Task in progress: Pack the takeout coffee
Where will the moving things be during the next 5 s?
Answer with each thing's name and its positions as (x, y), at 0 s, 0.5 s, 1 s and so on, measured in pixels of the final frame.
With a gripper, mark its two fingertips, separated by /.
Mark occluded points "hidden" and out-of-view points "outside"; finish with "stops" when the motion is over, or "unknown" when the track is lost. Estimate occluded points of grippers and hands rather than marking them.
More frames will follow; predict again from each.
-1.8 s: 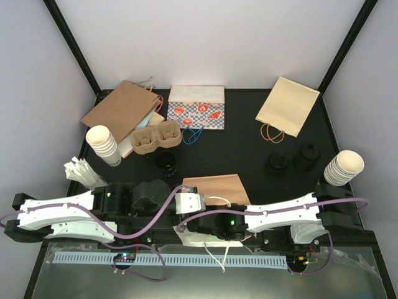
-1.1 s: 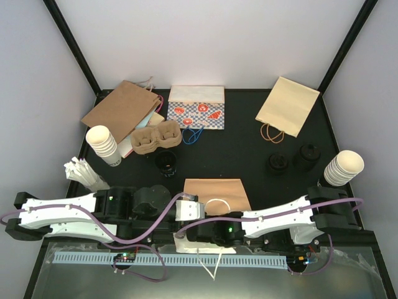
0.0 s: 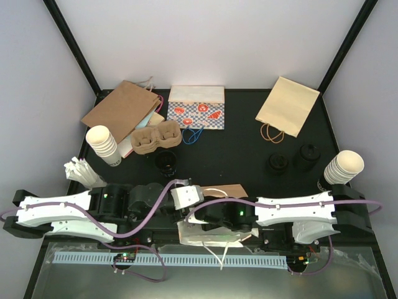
brown paper bag with white handles: (216, 216) (219, 213) (219, 196) (218, 194) (218, 195) (218, 196) (222, 196) (221, 199) (219, 204) stops
brown pulp cup carrier: hidden hidden (221, 202) (220, 201) (220, 201) (221, 203) (224, 205) (221, 207) (217, 210) stops
robot's left gripper: (203, 197)/(203, 198) (195, 180)/(199, 190) (162, 159)/(181, 173) (157, 181)/(174, 187) (161, 183)/(179, 189) (167, 183)/(184, 189) (169, 182)/(187, 189) (170, 179)/(189, 188) (172, 170)/(191, 179) (181, 164)/(195, 173) (197, 171)/(204, 179)
robot's right gripper: (202, 216)/(200, 198) (203, 218)/(200, 200) (203, 210)/(203, 192) (201, 205)/(202, 189) (201, 209)/(202, 192) (201, 210)/(202, 192) (207, 214)/(207, 189) (208, 209)/(209, 183) (207, 204)/(209, 176) (209, 204)/(211, 175) (210, 205)/(212, 176)

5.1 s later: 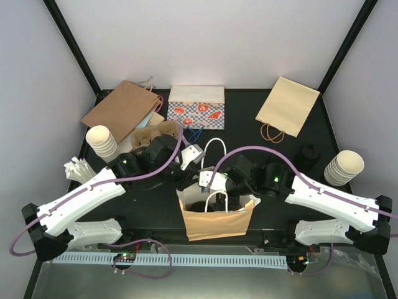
brown paper bag with white handles: (218, 205) (217, 199) (216, 185) (215, 171) (221, 186) (224, 213) (228, 212) (228, 186) (231, 161) (234, 139) (223, 129)
coffee cup with black lid: (201, 210) (201, 203) (201, 192) (200, 181) (205, 186) (209, 202) hidden (211, 189) (216, 172) (220, 152) (215, 143)
brown pulp cup carrier: (217, 210) (215, 201) (214, 188) (213, 175) (219, 183) (223, 203) (225, 206) (225, 184) (227, 167) (230, 150) (221, 140)
robot's left gripper: (200, 174)/(202, 178) (200, 173)/(200, 173) (197, 165)/(197, 165) (196, 151)/(196, 151) (202, 164)/(202, 164) (212, 195)/(212, 195) (221, 210)/(221, 211) (208, 172)/(208, 173) (213, 145)/(213, 145) (216, 121)/(216, 121) (204, 112)/(204, 112)
robot's right gripper: (210, 204)/(212, 175) (212, 183)/(221, 154) (222, 150)/(245, 126) (231, 151)/(258, 136) (242, 168)/(267, 154) (266, 152)/(295, 144) (262, 152)/(292, 145) (259, 152)/(289, 144) (267, 146)/(299, 140) (270, 143)/(302, 139) (271, 143)/(302, 139)

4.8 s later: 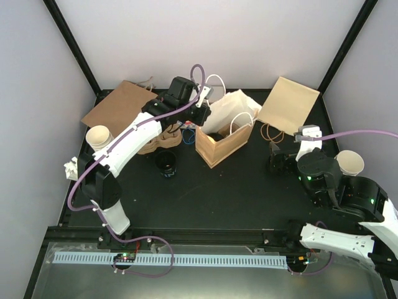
brown paper bag with white handles: (226, 129) (218, 128) stops
brown pulp cup carrier: (224, 141) (216, 138) stops
robot's left gripper: (209, 113)/(209, 113) (199, 111)/(200, 112) (187, 106)/(202, 113) (148, 135)/(171, 141) (142, 171)/(163, 170) (145, 169)/(165, 170) (147, 169)/(167, 172) (155, 170)/(173, 173) stops
robot's right gripper: (271, 143)/(303, 139) (265, 146)/(296, 140) (243, 157)/(271, 149) (239, 164)/(266, 157) (239, 161)/(266, 157) (307, 136)/(331, 150) (335, 140)/(348, 152) (336, 143)/(345, 153) (340, 153)/(342, 155) (350, 150)/(350, 150) (345, 146)/(355, 158)

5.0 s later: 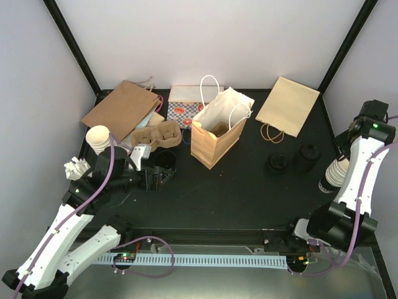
stack of paper cups: (337, 174) (337, 175) (334, 171) (333, 169) (333, 171) (330, 163) stops
black paper cup with white interior: (345, 167) (345, 169) (344, 168) (343, 165) (344, 166) (338, 154) (341, 135) (323, 115) (278, 148) (247, 178) (229, 181)
robot's left gripper: (155, 171)/(173, 174) (155, 171)/(173, 174) (155, 171)/(173, 173) (155, 171)/(173, 173) (155, 172)/(173, 174) (155, 172)/(174, 174) (154, 172)/(173, 173) (153, 171)/(172, 173) (145, 169)/(164, 173) (148, 169)/(167, 175) (150, 169)/(170, 175)
robot's right gripper: (344, 147)/(354, 159) (345, 156)/(346, 156) (347, 155)/(347, 155) (350, 150)/(350, 150) (346, 154)/(346, 154) (343, 140)/(343, 140) (347, 119)/(347, 119) (338, 102)/(338, 102) (282, 142)/(282, 142) (243, 179)/(243, 179) (225, 181)/(225, 181)

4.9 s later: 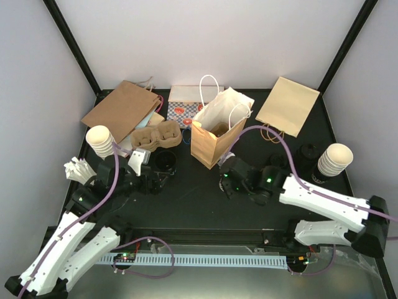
robot's right gripper: (226, 180)/(226, 180) (218, 184)/(220, 183) (215, 182)/(224, 175) (256, 158)/(273, 158) (271, 157)/(289, 161) (270, 156)/(290, 162) (269, 157)/(288, 163) (270, 157)/(287, 163) (271, 157)/(287, 163) (273, 154)/(290, 160) (275, 154)/(292, 160)

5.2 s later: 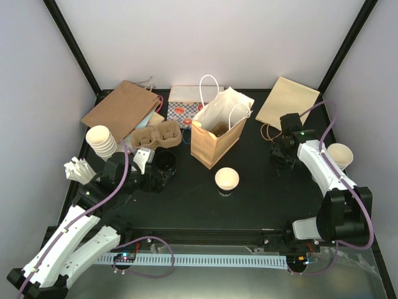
black plastic lid: (282, 158) (284, 160) (282, 163) (282, 165) (282, 165) (259, 165) (252, 168) (250, 169) (242, 176) (232, 178) (228, 179)
robot's left gripper: (150, 168)/(171, 175) (151, 168)/(171, 175) (152, 169)/(172, 176) (152, 169)/(172, 176) (152, 169)/(172, 176) (153, 170)/(173, 177) (161, 171)/(179, 176) (160, 172)/(178, 176) (169, 173)/(184, 175) (177, 175)/(190, 177) (181, 176)/(194, 178)
robot's right gripper: (276, 151)/(293, 157) (278, 154)/(295, 160) (276, 158)/(293, 163) (276, 158)/(292, 164) (275, 159)/(292, 164) (251, 165)/(268, 166) (246, 168)/(262, 166) (244, 169)/(259, 168) (237, 177)/(252, 173) (229, 180)/(243, 174) (224, 180)/(239, 174)

